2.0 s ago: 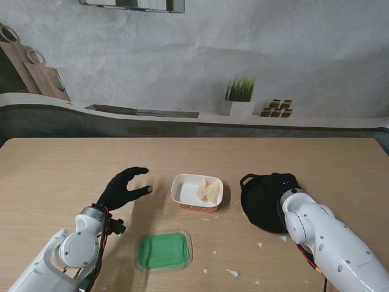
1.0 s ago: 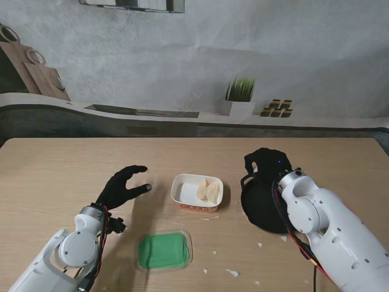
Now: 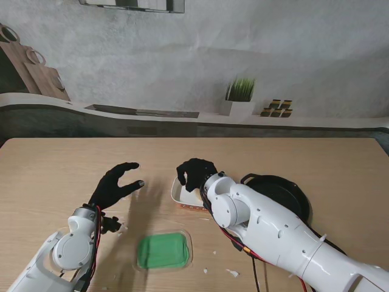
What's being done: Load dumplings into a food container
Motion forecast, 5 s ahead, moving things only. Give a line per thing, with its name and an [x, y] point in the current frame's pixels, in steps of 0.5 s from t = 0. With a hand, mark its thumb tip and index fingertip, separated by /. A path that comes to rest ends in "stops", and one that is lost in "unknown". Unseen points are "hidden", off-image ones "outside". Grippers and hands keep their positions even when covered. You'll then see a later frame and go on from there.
left robot hand: [143, 183]/[139, 165] [143, 187]/[139, 168] [137, 209]/[138, 187] [124, 240]/[135, 209] [134, 248]/[146, 217] [141, 248]/[150, 216] [144, 247]/[152, 215] [146, 246]/[153, 214] stops
right robot hand: [188, 189]/[183, 184] [185, 193]/[181, 181] [198, 203]/[200, 191] [201, 232]/[207, 222] [193, 240]/[199, 229] [188, 244]/[192, 234] [184, 247]/[188, 237] [182, 247]/[185, 236] [181, 245]/[182, 224] [179, 250]/[177, 219] [176, 243]/[175, 218]

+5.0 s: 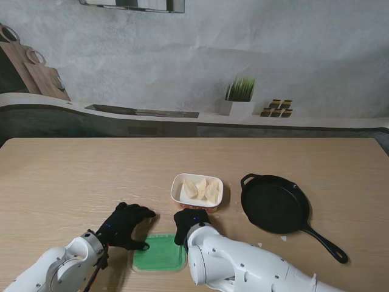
green lid with clear rim: [159, 252] [159, 252] [156, 252] [157, 252] [155, 249] [158, 236] [164, 230] [181, 202] [188, 184] [193, 180] [198, 177]
left robot hand: [149, 246]/[156, 215] [148, 245]/[153, 213] [136, 237]/[132, 218] [137, 251]/[134, 227] [139, 252]/[139, 227] [143, 250]/[140, 223] [144, 241]/[141, 214] [141, 199]/[134, 182] [150, 188]/[143, 169] stops
right robot hand: [176, 243]/[175, 218] [178, 245]/[176, 226] [184, 240]/[191, 228] [176, 246]/[185, 236] [176, 250]/[181, 241] [172, 242]/[180, 223] [176, 235]/[184, 219] [192, 208]/[199, 195] [197, 189]/[205, 182] [201, 186]/[209, 179] [205, 182]/[213, 177]

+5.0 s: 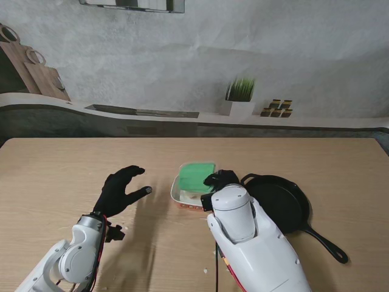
green lid with clear rim: [198, 177] [194, 181] [194, 184] [196, 185] [193, 188] stops
left robot hand: [151, 190]/[145, 170] [151, 189]/[144, 170] [151, 189]/[144, 170] [151, 189]/[144, 170] [149, 190]/[143, 171] [148, 192]/[144, 181] [154, 194]/[153, 185] [164, 191]/[163, 183] [169, 188]/[169, 176] [172, 193]/[174, 172] [174, 191]/[176, 173]
right robot hand: [205, 182]/[213, 177] [203, 186]/[212, 180] [204, 189]/[215, 182] [208, 193]/[221, 184] [207, 191]/[220, 181] [209, 194]/[221, 178] [209, 188]/[209, 171] [211, 186]/[209, 173] [213, 189]/[211, 175] [213, 192]/[211, 176] [213, 192]/[211, 177]

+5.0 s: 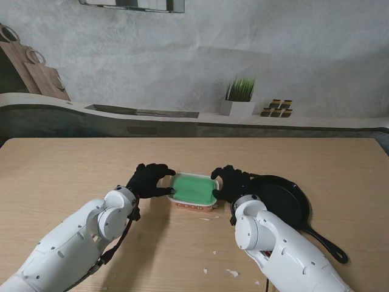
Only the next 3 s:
left robot hand: [174, 191]/[176, 173] [173, 193]/[176, 173] [174, 196]/[176, 174] [173, 197]/[173, 176] [172, 195]/[168, 175] [165, 184]/[162, 162] [155, 185]/[151, 161]
right robot hand: [213, 192]/[211, 177] [212, 193]/[211, 179] [211, 196]/[211, 179] [211, 196]/[211, 179] [211, 194]/[210, 175] [210, 181]/[211, 158] [215, 190]/[215, 168]

